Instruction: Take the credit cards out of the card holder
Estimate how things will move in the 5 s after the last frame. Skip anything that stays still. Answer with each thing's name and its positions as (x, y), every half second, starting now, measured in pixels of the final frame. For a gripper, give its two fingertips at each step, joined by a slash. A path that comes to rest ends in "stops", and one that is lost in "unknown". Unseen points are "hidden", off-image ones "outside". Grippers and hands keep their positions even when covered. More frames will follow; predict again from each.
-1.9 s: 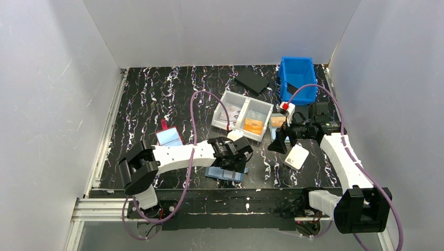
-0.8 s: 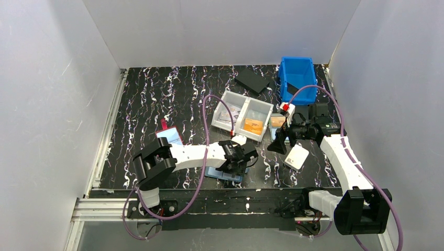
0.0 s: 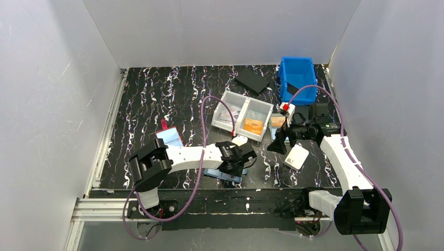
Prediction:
blue card holder: (225, 171) (228, 171) (232, 171) (234, 169) (235, 167) stops
robot's left gripper: (228, 171)/(235, 173) (230, 172)/(234, 173) (236, 171)/(239, 171) (239, 166)/(241, 166) (239, 167)/(240, 167) (240, 167)/(241, 167) (238, 168)/(241, 167) (231, 167)/(239, 166) (235, 166)/(238, 166) (232, 163)/(243, 163) (222, 161)/(238, 161)
robot's right gripper: (267, 148)/(275, 135) (267, 148)/(274, 136) (265, 150)/(270, 138) (252, 150)/(259, 141) (242, 151)/(249, 148) (240, 153)/(244, 152) (239, 154)/(240, 154) stops

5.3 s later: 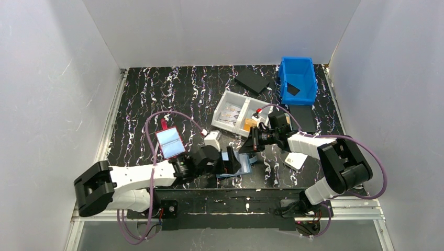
blue card holder: (232, 164) (232, 165) (233, 165) (232, 166) (229, 166) (227, 166) (226, 166) (226, 166) (227, 163) (234, 154) (242, 146)
silver credit card: (241, 163) hidden hidden hidden hidden (234, 165) (234, 165) (234, 165) (234, 163) (241, 154) (248, 146)
robot's left gripper: (223, 164)/(241, 165) (228, 163)/(246, 166) (229, 164)/(241, 166) (228, 166)/(230, 166) (222, 169)/(226, 169) (224, 166)/(228, 166) (221, 166)/(222, 166) (220, 163)/(220, 163) (227, 156)/(227, 156) (238, 148)/(238, 148) (241, 144)/(241, 144)
robot's right gripper: (239, 151)/(239, 151) (239, 151)/(239, 151) (239, 150)/(239, 150) (237, 150)/(239, 151) (241, 149)/(244, 148) (243, 151)/(246, 148) (243, 151)/(246, 148) (242, 151)/(245, 149) (242, 153)/(244, 150) (249, 144)/(250, 141) (248, 143)/(249, 142)

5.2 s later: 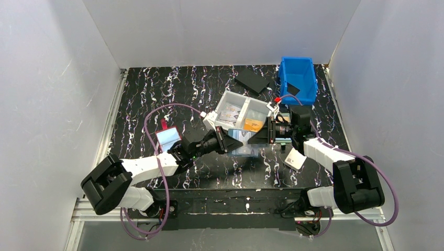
blue card holder: (244, 143) (246, 143) (247, 144) (246, 146) (237, 148) (229, 159) (226, 164) (223, 164) stops
robot's left gripper: (243, 143)/(243, 143) (243, 144)/(243, 144) (241, 145)/(242, 145) (239, 147)/(240, 147) (233, 150)/(233, 150) (220, 164)/(220, 164) (215, 164)/(216, 163) (204, 165)/(208, 162) (200, 161)/(209, 156) (227, 148)/(238, 149) (245, 145)/(251, 146)

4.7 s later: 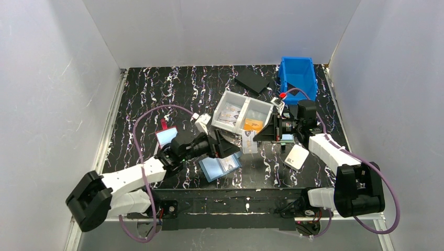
silver credit card: (250, 142) (250, 141) (251, 141) (245, 149) (244, 154) (244, 158) (245, 163) (248, 164) (250, 163) (250, 160) (249, 154)
robot's left gripper: (229, 147)/(240, 148) (245, 145)/(251, 145) (252, 145)/(252, 145) (242, 155)/(242, 155) (236, 160)/(236, 160) (240, 167)/(240, 167) (244, 168)/(244, 168) (247, 168)/(247, 168) (247, 164)/(249, 166) (229, 157)/(241, 164) (234, 154)/(242, 155)
robot's right gripper: (254, 138)/(254, 138) (254, 137)/(254, 137) (255, 136)/(255, 136) (261, 143)/(263, 131) (263, 149)/(266, 133) (263, 159)/(262, 140) (262, 166)/(258, 146) (258, 164)/(254, 152) (254, 158)/(254, 158) (257, 153)/(257, 153) (255, 143)/(255, 143)

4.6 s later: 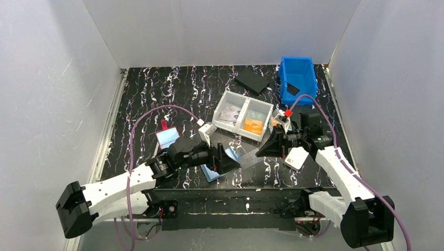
silver credit card: (250, 159) (248, 152) (247, 144) (245, 149) (241, 161) (245, 162) (247, 161) (249, 159) (250, 149) (251, 132) (249, 115)
robot's left gripper: (229, 157)/(241, 164) (234, 154)/(242, 155) (239, 151)/(243, 149) (248, 148)/(248, 148) (242, 158)/(242, 158) (238, 167)/(238, 167) (245, 165)/(245, 165) (248, 163)/(248, 163) (232, 152)/(243, 163) (199, 147)/(214, 155) (184, 144)/(202, 154)
robot's right gripper: (256, 153)/(256, 153) (255, 144)/(255, 144) (254, 137)/(254, 137) (254, 138)/(254, 138) (258, 141)/(261, 130) (259, 153)/(257, 138) (256, 161)/(253, 148) (253, 160)/(252, 158) (253, 157)/(253, 157) (252, 137)/(252, 137) (251, 120)/(251, 120)

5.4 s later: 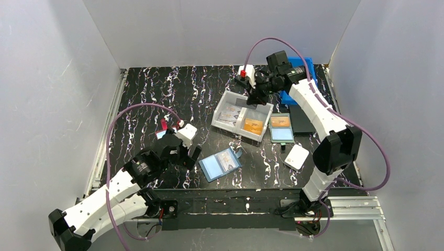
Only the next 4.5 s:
silver credit card: (246, 103) (236, 106) (229, 109) (228, 112) (228, 116) stops
robot's left gripper: (179, 144)/(196, 156) (174, 141)/(192, 153) (173, 141)/(191, 153) (173, 141)/(191, 153) (174, 141)/(192, 153) (176, 140)/(194, 151) (198, 159)/(211, 156) (212, 167)/(221, 163) (214, 166)/(220, 163) (217, 164)/(223, 162)
robot's right gripper: (247, 103)/(247, 103) (237, 104)/(237, 104) (230, 107)/(230, 107) (227, 111)/(227, 111) (229, 117)/(229, 117) (232, 109)/(237, 102) (248, 138)/(254, 130) (239, 150)/(240, 146) (237, 155)/(239, 152) (231, 161)/(233, 159)

